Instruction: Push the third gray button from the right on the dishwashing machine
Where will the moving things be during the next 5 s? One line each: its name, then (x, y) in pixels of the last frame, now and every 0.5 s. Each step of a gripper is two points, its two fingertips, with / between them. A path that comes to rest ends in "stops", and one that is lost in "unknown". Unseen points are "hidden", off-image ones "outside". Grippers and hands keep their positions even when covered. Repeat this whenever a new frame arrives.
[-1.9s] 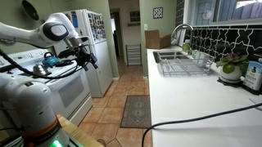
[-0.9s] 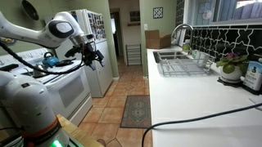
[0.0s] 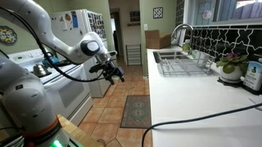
gripper: (123, 81)/(114, 84) (129, 92)/(119, 93) (130, 93)/(120, 93) (135, 93)/(126, 96) (135, 100)/(127, 104) (141, 109)/(137, 110) (145, 112)/(145, 112) (149, 113)/(149, 113) stops

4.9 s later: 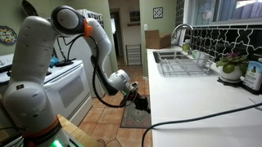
gripper: (150, 112)/(150, 112) (152, 110)/(152, 110) (152, 113)/(152, 113) (153, 113)/(153, 113) (153, 113)/(153, 113) (151, 113)/(151, 113) (143, 111)/(143, 111) (138, 101)/(135, 103) (134, 92)/(125, 95) (129, 91)/(118, 93) (129, 90)/(118, 91)

